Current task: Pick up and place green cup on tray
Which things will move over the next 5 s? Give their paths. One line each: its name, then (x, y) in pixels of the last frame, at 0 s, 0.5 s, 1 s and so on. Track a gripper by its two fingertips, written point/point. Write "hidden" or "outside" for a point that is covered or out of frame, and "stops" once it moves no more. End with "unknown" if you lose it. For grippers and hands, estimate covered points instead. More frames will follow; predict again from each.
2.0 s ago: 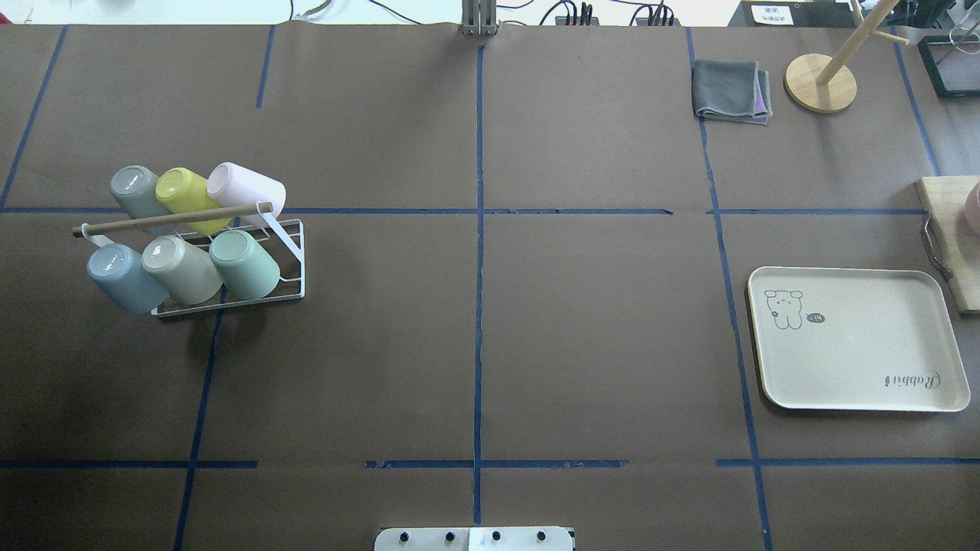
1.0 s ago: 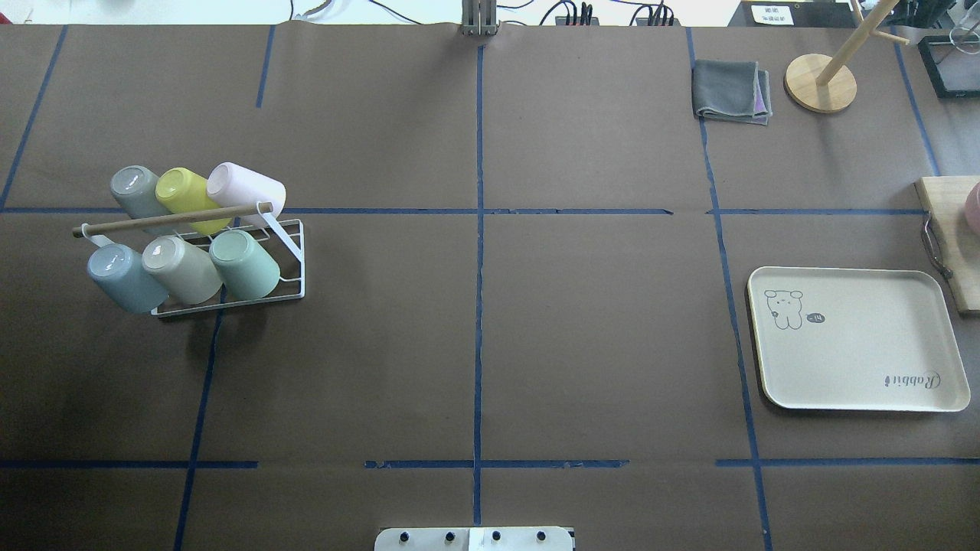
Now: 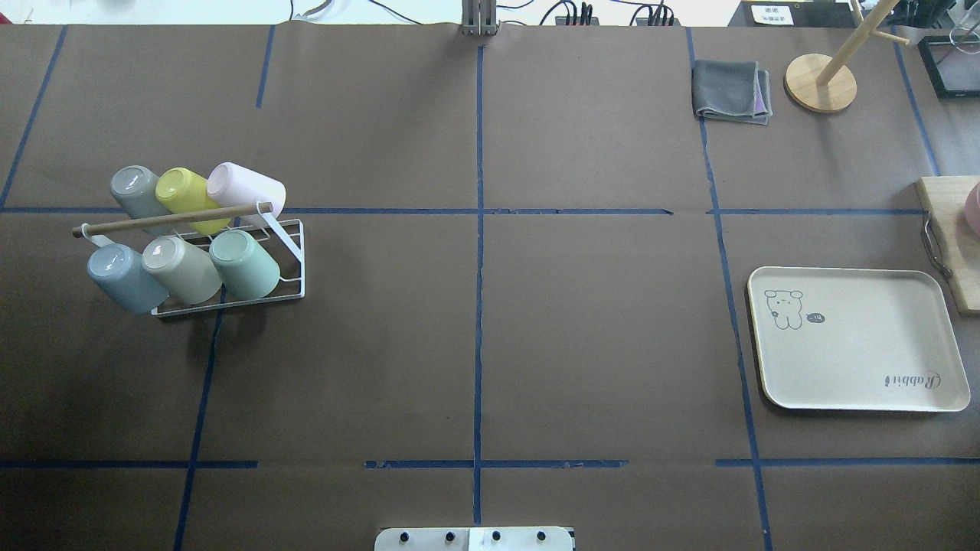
robot's right gripper: outside outside outside (950, 303)/outside (928, 322)/outside (927, 335)/outside (931, 340)/(976, 345) (938, 343)/(962, 345) (945, 343)/(953, 344) (942, 339)/(947, 340) (938, 327)/(941, 327)

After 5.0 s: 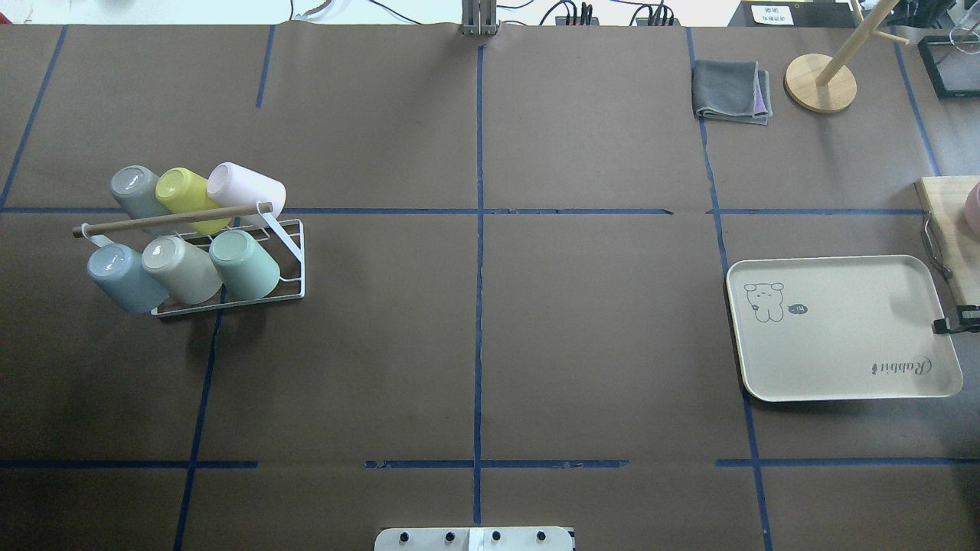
cream rabbit tray: (844, 328) (851, 301) (832, 261) (729, 252) (599, 259) (514, 273) (493, 296) (475, 317) stops
robot's right gripper: (939, 326)/(941, 327) (955, 302)/(957, 302) (942, 271)/(944, 271) (838, 214)/(840, 215) (708, 233)/(711, 233) (596, 282)/(600, 283) (574, 304)/(577, 304) (565, 305)/(583, 306) (555, 290)/(608, 294) (571, 267)/(624, 274) (601, 241)/(658, 250)

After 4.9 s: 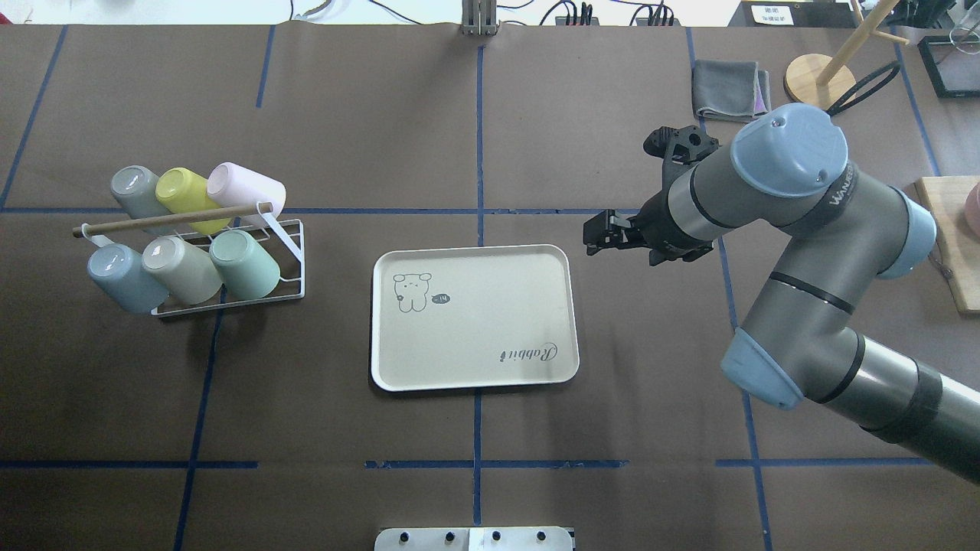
robot's left gripper: outside outside outside/(17, 170) (33, 128)/(62, 212) (99, 151)/(101, 231) (185, 200)/(142, 261) (240, 242)/(181, 283) (268, 277)/(205, 309) (275, 282)/(212, 310) (282, 281)/(220, 306) (288, 267)/(227, 291)
robot's right gripper: (592, 249)/(648, 258) (632, 227)/(689, 233) (662, 222)/(719, 225) (670, 221)/(727, 225) (678, 223)/(735, 227) (683, 226)/(740, 230) (685, 228)/(742, 232) (688, 229)/(745, 233) (739, 216)/(797, 216) (828, 206)/(887, 198) (856, 205)/(916, 196)

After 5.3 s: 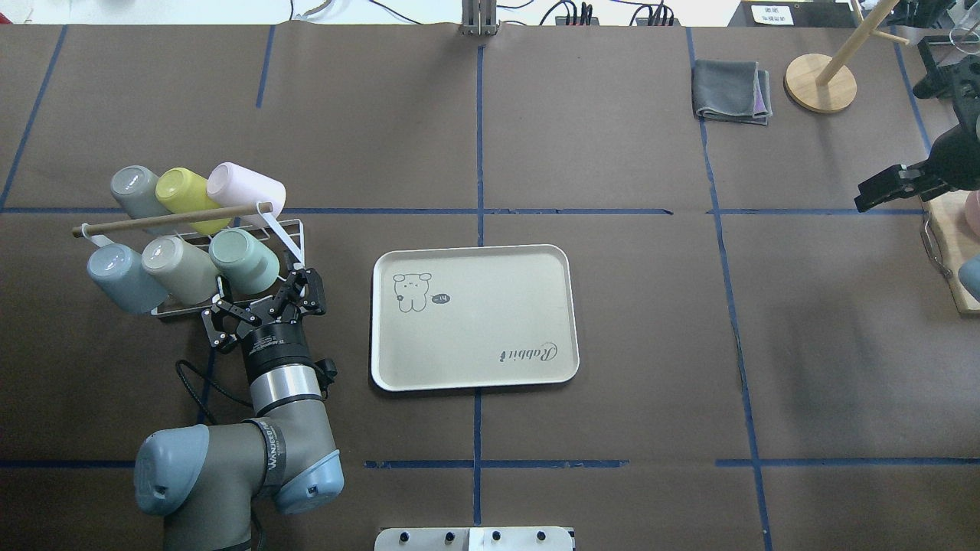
green cup: (245, 262) (246, 262) (247, 259) (247, 253) (246, 247) (239, 240) (225, 232) (207, 226) (199, 218) (197, 198) (240, 182)
robot's left gripper: (287, 255)/(227, 279) (281, 249)/(222, 272) (276, 242)/(219, 265) (276, 236)/(226, 259) (271, 234)/(229, 253) (267, 224)/(224, 242) (246, 216)/(201, 234) (238, 211)/(191, 230) (232, 205)/(183, 225) (226, 180)/(180, 208) (272, 155)/(251, 201)

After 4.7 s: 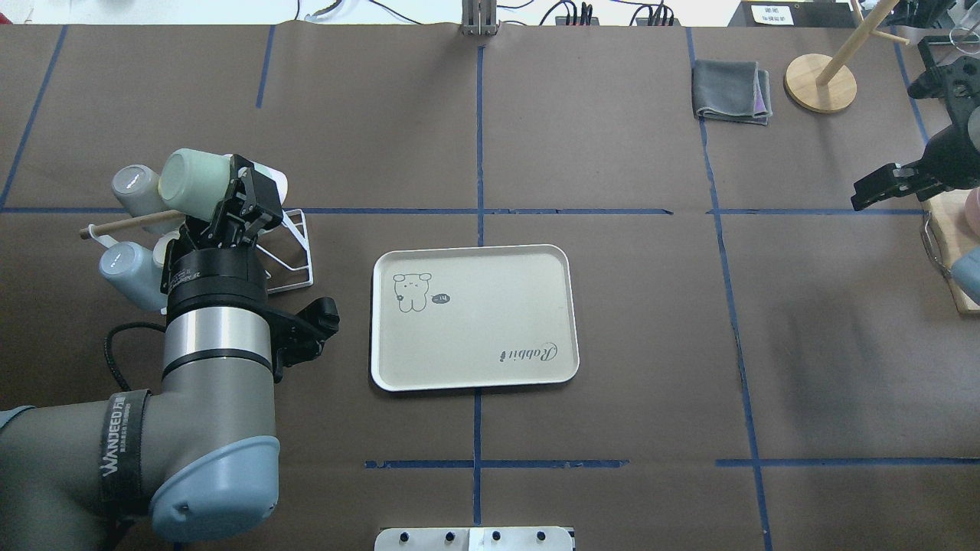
green cup: (202, 185) (273, 180) (312, 191) (364, 208) (405, 224) (434, 248) (444, 266) (439, 277) (459, 272) (470, 272) (472, 273)
robot's left gripper: (243, 165)/(205, 201) (292, 147)/(283, 198) (321, 169)/(338, 223) (359, 190)/(394, 237) (405, 217)/(445, 256) (430, 238)/(469, 274) (435, 254)/(470, 286) (429, 265)/(461, 295) (450, 260)/(483, 289) (460, 260)/(491, 289) (463, 262)/(493, 291)
robot's right gripper: (856, 204)/(915, 195) (850, 198)/(909, 189) (847, 195)/(906, 185) (847, 195)/(906, 186) (848, 196)/(907, 186) (848, 196)/(907, 187) (850, 195)/(909, 186) (881, 179)/(941, 176) (918, 170)/(978, 168) (936, 168)/outside (936, 168)/outside

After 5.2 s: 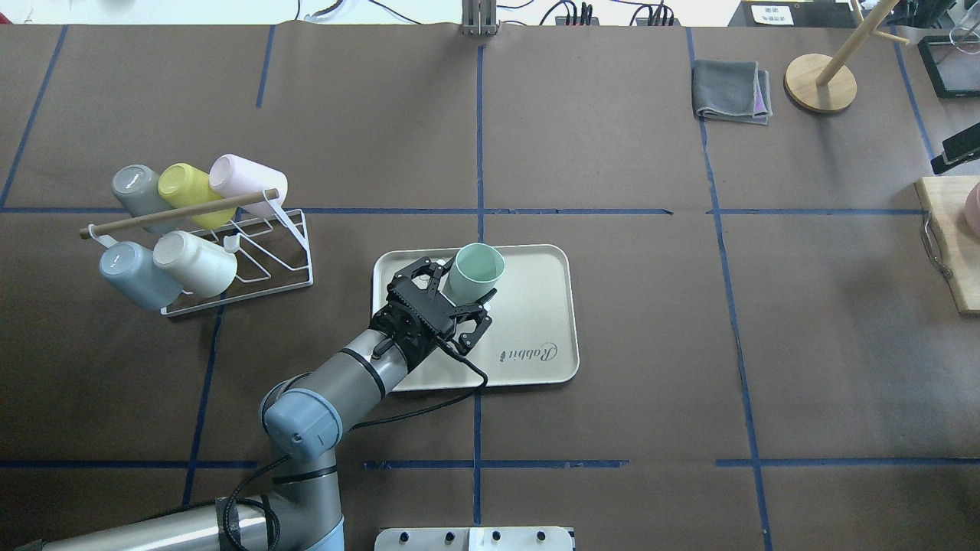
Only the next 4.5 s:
green cup: (473, 274) (484, 266) (479, 257) (492, 259) stops
robot's left gripper: (462, 262)/(493, 292) (456, 258)/(495, 297) (462, 253)/(505, 295) (475, 225)/(522, 270) (458, 162)/(508, 206) (382, 74)/(432, 114) (243, 21)/(295, 58) (44, 14)/(99, 34) outside outside
robot's right gripper: (936, 168)/outside (936, 168)/outside (936, 168)/outside (936, 169)/outside (935, 168)/outside (934, 165)/outside (935, 166)/outside (943, 163)/outside (957, 164)/outside (971, 163)/outside

